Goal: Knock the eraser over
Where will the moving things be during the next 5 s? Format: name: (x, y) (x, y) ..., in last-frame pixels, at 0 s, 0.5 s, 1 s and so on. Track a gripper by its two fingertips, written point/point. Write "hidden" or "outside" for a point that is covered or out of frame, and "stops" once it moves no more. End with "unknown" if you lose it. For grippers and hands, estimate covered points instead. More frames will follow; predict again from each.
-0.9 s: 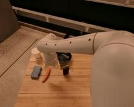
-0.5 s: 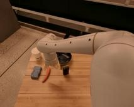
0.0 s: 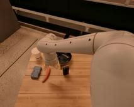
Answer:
robot's right gripper: (47, 70)/(60, 69) (47, 70)/(60, 69) (47, 70)/(60, 69) (46, 70)/(59, 69) (48, 70)/(60, 69) (50, 70)/(63, 71) (52, 72)/(65, 73) (53, 73)/(66, 73) (59, 70)/(71, 71) (54, 62)/(66, 61) (47, 61)/(59, 59)

